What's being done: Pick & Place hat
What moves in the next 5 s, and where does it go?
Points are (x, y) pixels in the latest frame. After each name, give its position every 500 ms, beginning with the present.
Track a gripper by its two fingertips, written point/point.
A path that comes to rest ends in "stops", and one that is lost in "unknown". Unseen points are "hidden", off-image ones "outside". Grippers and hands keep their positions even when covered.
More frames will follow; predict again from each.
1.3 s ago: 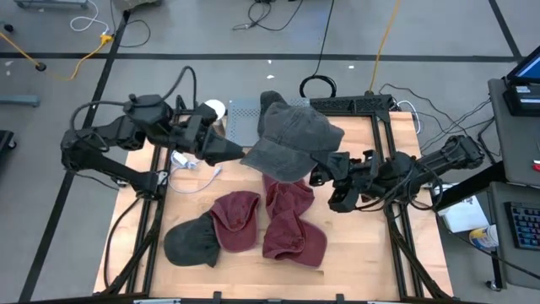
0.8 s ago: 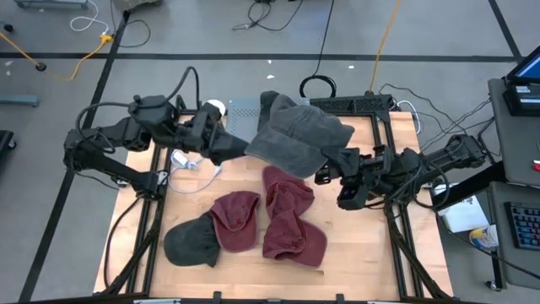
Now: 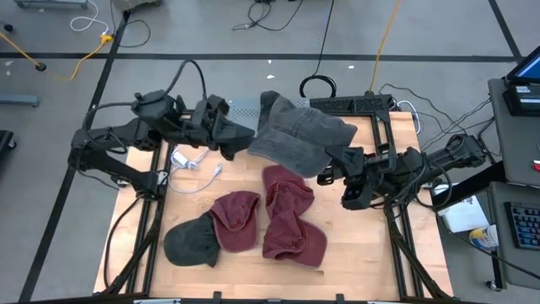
faded dark gray baseball cap: (300, 137) (294, 131) (287, 125) (281, 119) (265, 93) (255, 74) (274, 88) (292, 101) (296, 99) (302, 97) (301, 115)
robot's left gripper: (258, 142)/(253, 133) (262, 143)/(255, 134) (258, 141)/(252, 135) (253, 136)/(252, 135) (237, 122)/(236, 122) (240, 122)/(240, 122) (262, 137)/(262, 137) (288, 145)/(288, 146) (289, 144)/(289, 145) (283, 141)/(283, 149) (262, 142)/(257, 155)
robot's right gripper: (324, 150)/(325, 150) (319, 151)/(320, 151) (305, 146)/(310, 143) (304, 158)/(310, 150) (309, 153)/(315, 142) (299, 159)/(298, 151) (300, 144)/(297, 135) (305, 149)/(299, 139) (304, 143)/(304, 143) (320, 135)/(320, 135) (328, 157)/(328, 157)

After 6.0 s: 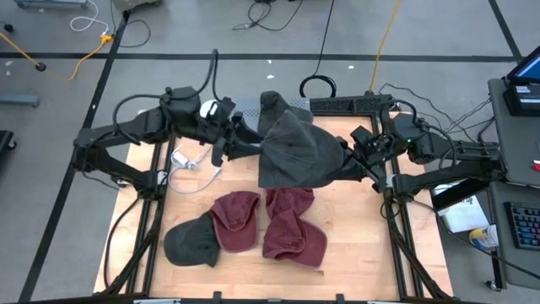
faded dark gray baseball cap: (298, 152) (296, 153) (294, 151) (278, 152) (270, 137) (267, 122) (265, 124) (273, 118) (284, 104) (286, 104) (286, 109)
robot's left gripper: (265, 140)/(262, 150) (269, 152)/(263, 161) (264, 151)/(263, 152) (265, 146)/(264, 147) (263, 124)/(262, 125) (263, 109)/(262, 111) (261, 113)/(260, 115) (279, 107)/(278, 109) (295, 82)/(295, 85) (298, 87)/(297, 88) (293, 93)/(293, 95)
robot's right gripper: (326, 177)/(326, 177) (326, 177)/(326, 177) (323, 176)/(322, 175) (316, 158)/(314, 153) (317, 165)/(315, 159) (325, 151)/(319, 139) (327, 142)/(323, 127) (330, 139)/(327, 123) (331, 138)/(331, 120) (328, 141)/(328, 123) (327, 135)/(327, 118)

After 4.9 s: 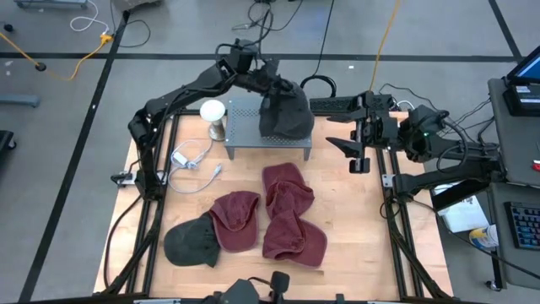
robot's left gripper: (295, 94)/(295, 95) (283, 95)/(283, 97) (273, 101)/(274, 102) (268, 101)/(269, 102) (268, 95)/(273, 101) (256, 91)/(267, 96) (242, 106)/(253, 107) (239, 118)/(246, 120) (250, 123)/(252, 124) (260, 128)/(261, 128) (264, 128)/(264, 129)
robot's right gripper: (327, 136)/(327, 119) (327, 133)/(327, 116) (324, 133)/(325, 116) (318, 134)/(319, 117) (315, 137)/(316, 121) (312, 121)/(317, 111) (316, 113)/(323, 107) (316, 114)/(323, 108) (314, 118)/(320, 111) stops

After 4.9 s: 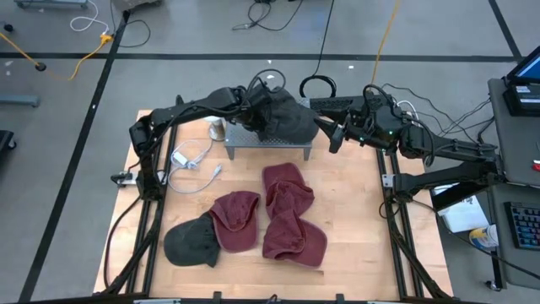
robot's left gripper: (263, 129)/(263, 129) (266, 131)/(266, 131) (255, 124)/(261, 125) (234, 125)/(243, 130) (210, 144)/(217, 152) (200, 156)/(205, 163) (189, 186)/(193, 192) (171, 213)/(176, 219) (172, 229)/(178, 236) (184, 240)/(192, 248) (177, 234)/(191, 243)

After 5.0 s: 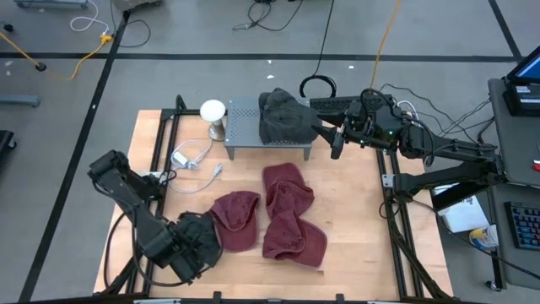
charcoal baseball cap: (192, 241) (192, 241) (192, 240) (192, 240) (191, 239) (188, 237) (191, 230) (213, 213) (237, 189) (251, 160) (261, 135)
robot's left gripper: (177, 234)/(191, 243) (180, 235)/(193, 243) (181, 232)/(193, 239) (185, 234)/(189, 236) (187, 235)/(188, 235) (184, 233)/(184, 233) (187, 225)/(187, 225) (210, 209)/(210, 209) (232, 187)/(232, 187) (246, 155)/(246, 155) (248, 134)/(248, 134)
robot's right gripper: (311, 125)/(316, 116) (311, 125)/(316, 117) (311, 126)/(316, 117) (311, 126)/(316, 117) (311, 126)/(316, 117) (311, 126)/(316, 117) (311, 129)/(315, 121) (310, 152)/(310, 143) (312, 168)/(311, 158) (313, 184)/(310, 170) (304, 180)/(301, 166)

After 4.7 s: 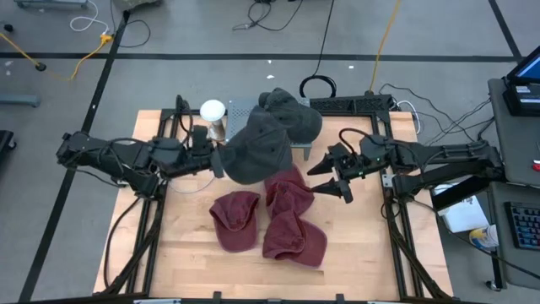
charcoal baseball cap: (256, 148) (264, 127) (275, 116) (283, 120) (285, 122) (289, 125) (296, 136) (305, 168) (316, 204) (321, 222) (313, 229)
robot's left gripper: (247, 147)/(247, 147) (251, 129)/(251, 129) (262, 119)/(262, 119) (267, 122)/(267, 122) (270, 126)/(270, 126) (272, 128)/(272, 128) (269, 129)/(271, 134) (268, 145)/(268, 154) (260, 157)/(258, 164) (268, 165)/(265, 171) (286, 185)/(284, 191)
robot's right gripper: (310, 190)/(307, 175) (303, 168)/(301, 154) (300, 160)/(299, 144) (299, 156)/(297, 141) (298, 154)/(296, 140) (295, 148)/(295, 147) (312, 150)/(312, 150) (321, 180)/(321, 180) (336, 204)/(336, 204) (345, 218)/(345, 218) (333, 222)/(332, 222)

